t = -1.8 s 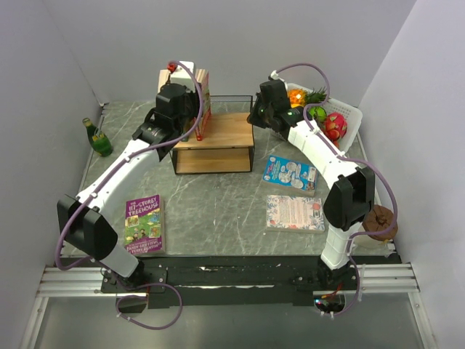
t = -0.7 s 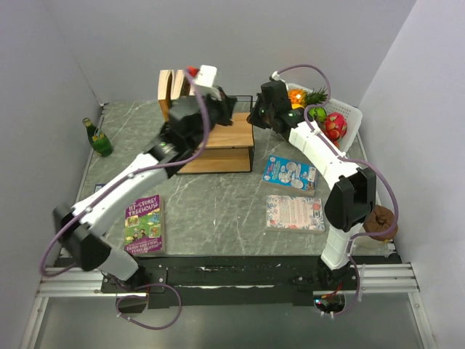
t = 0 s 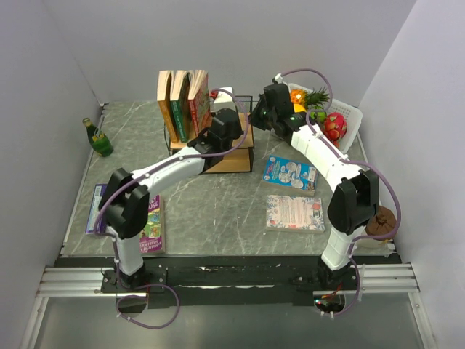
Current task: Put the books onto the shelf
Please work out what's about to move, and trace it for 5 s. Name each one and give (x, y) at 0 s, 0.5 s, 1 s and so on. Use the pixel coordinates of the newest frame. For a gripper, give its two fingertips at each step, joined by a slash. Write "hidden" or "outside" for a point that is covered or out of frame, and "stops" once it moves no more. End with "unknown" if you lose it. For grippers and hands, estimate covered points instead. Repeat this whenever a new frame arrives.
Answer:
red book: (200, 104) (194, 104) (189, 105) (186, 105) (184, 105) (183, 105) (185, 105) stops
robot's left gripper: (234, 118)/(234, 118) (214, 116)/(214, 116) (202, 115)/(202, 115) (195, 117)/(195, 117) (193, 117)/(193, 117) (192, 118)/(192, 118) (198, 118)/(199, 118) (200, 116)/(200, 116) (203, 107)/(204, 107) (208, 99)/(209, 99) (238, 134)/(250, 136)
robot's right gripper: (248, 121)/(248, 121) (247, 121)/(247, 121) (247, 121)/(247, 121) (247, 121)/(247, 121) (247, 121)/(247, 121) (247, 121)/(247, 121) (245, 126)/(250, 128) (243, 132)/(257, 137) (243, 126)/(262, 133) (251, 119)/(270, 126) (276, 169)/(295, 178)

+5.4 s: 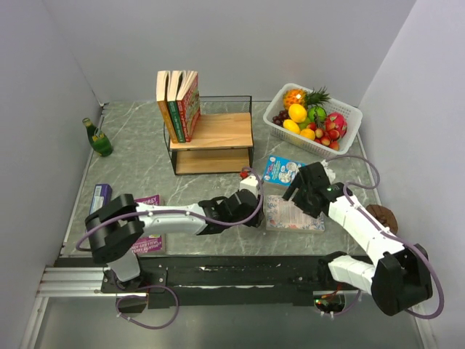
white floral book: (295, 214) (295, 214) (285, 213) (267, 211) (264, 211) (264, 211) (253, 225) (236, 244) (229, 250) stops
robot's left gripper: (255, 213)/(264, 216) (255, 209)/(263, 210) (253, 214)/(261, 216) (230, 214)/(238, 214) (221, 221)/(229, 221) (219, 203)/(228, 202) (216, 203)/(224, 202) (206, 210)/(214, 209) (199, 213)/(207, 210) (200, 253)/(215, 247) (196, 265)/(213, 256)
robot's right gripper: (286, 199)/(304, 211) (316, 199)/(332, 214) (304, 202)/(318, 216) (269, 222)/(284, 231) (280, 191)/(298, 200) (281, 190)/(294, 196) (271, 200)/(282, 203) (249, 235)/(261, 235) (236, 223)/(256, 225) (238, 244)/(257, 245) (235, 246)/(250, 248)

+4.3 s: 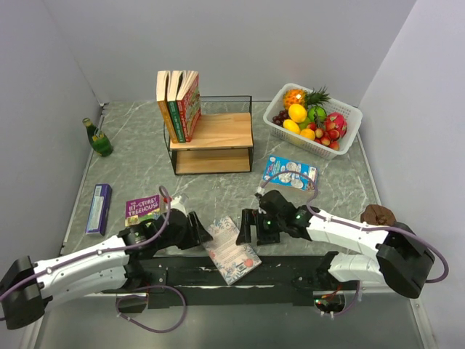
white floral book: (229, 250) (226, 251) (224, 252) (221, 244) (219, 232) (217, 221) (219, 218) (221, 218) (228, 183) (235, 119) (231, 111)
robot's left gripper: (202, 241)/(211, 238) (199, 259)/(215, 251) (202, 268)/(220, 259) (208, 267)/(217, 261) (208, 257)/(209, 256) (205, 232)/(206, 232) (207, 231)/(209, 231) (208, 230)/(210, 231) (160, 178)/(176, 179) (138, 156)/(157, 148) (119, 128)/(125, 124)
robot's right gripper: (237, 242)/(257, 243) (235, 245)/(253, 246) (230, 255)/(242, 257) (231, 263)/(239, 265) (224, 254)/(241, 254) (236, 220)/(250, 217) (231, 212)/(237, 205) (233, 216)/(234, 213) (237, 179)/(241, 177) (236, 125)/(243, 124) (233, 109)/(239, 108)

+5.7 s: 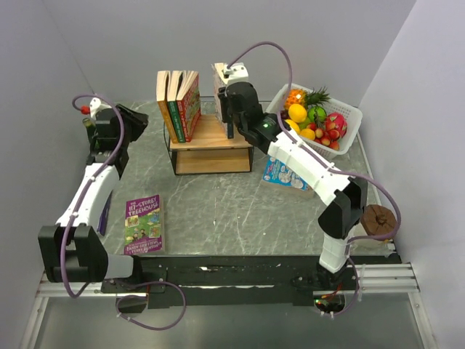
white floral book: (225, 100) (216, 102) (208, 103) (205, 104) (206, 104) (207, 105) (208, 105) (208, 105) (205, 105) (199, 105) (197, 106)
robot's left gripper: (141, 122)/(146, 116) (159, 123)/(164, 117) (163, 124)/(167, 118) (164, 125)/(168, 119) (165, 126)/(170, 120) (167, 126)/(171, 120) (167, 127)/(172, 121) (167, 125)/(172, 119) (168, 126)/(173, 120) (170, 127)/(174, 120) (162, 127)/(167, 120)
robot's right gripper: (224, 106)/(230, 105) (210, 109)/(216, 107) (203, 111)/(209, 109) (200, 113)/(206, 111) (195, 120)/(208, 116) (196, 123)/(214, 117) (220, 118)/(222, 117) (226, 104)/(226, 104) (216, 118)/(216, 118) (206, 117)/(206, 117) (206, 118)/(206, 118)

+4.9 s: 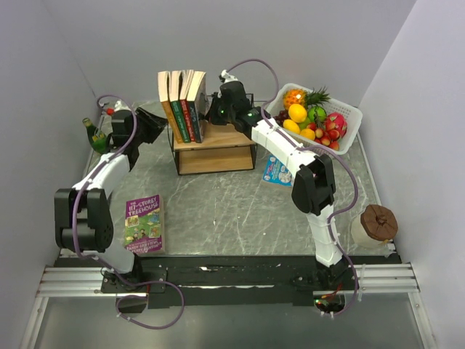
purple Treehouse book: (144, 225) (144, 225) (144, 225) (144, 225) (144, 225) (144, 225) (144, 225) (144, 225) (144, 225) (142, 226) (159, 232)
robot's left gripper: (163, 128)/(168, 121) (155, 126)/(160, 118) (163, 130)/(167, 122) (168, 131)/(172, 124) (167, 131)/(171, 124) (162, 128)/(167, 120) (142, 143)/(149, 132) (120, 201)/(126, 190) (121, 215)/(127, 204) (125, 225)/(129, 214) (126, 221)/(130, 212)
robot's right gripper: (206, 118)/(206, 118) (212, 112)/(212, 112) (207, 112)/(207, 112) (203, 113)/(203, 113) (208, 120)/(208, 120) (213, 119)/(213, 119) (231, 145)/(231, 145) (182, 210)/(196, 207) (150, 218)/(166, 214) (148, 221)/(162, 218) (155, 224)/(155, 224)

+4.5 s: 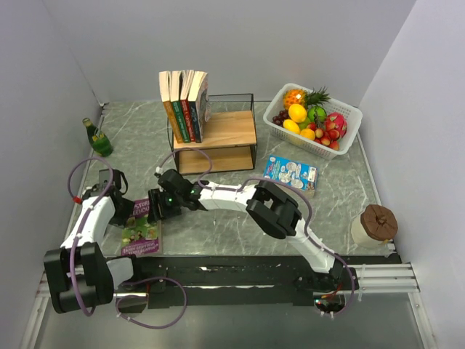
purple Treehouse book: (141, 227) (161, 232) (183, 235) (209, 233) (205, 235) (204, 236) (205, 235) (192, 214) (190, 181) (216, 136) (232, 115)
robot's left gripper: (125, 225)/(130, 214) (126, 220)/(130, 211) (143, 210)/(149, 200) (179, 225)/(194, 213) (180, 243)/(198, 233) (183, 253)/(201, 244) (203, 256)/(206, 254) (194, 234)/(197, 233) (189, 207)/(194, 207) (235, 152)/(241, 154) (228, 137)/(234, 139)
robot's right gripper: (149, 222)/(161, 219) (157, 225)/(157, 225) (211, 230)/(211, 230) (229, 228)/(229, 228) (223, 229)/(223, 229) (219, 229)/(219, 229) (219, 227)/(219, 227) (224, 235)/(234, 231) (242, 199)/(254, 194) (252, 170)/(270, 164) (262, 143)/(285, 140)

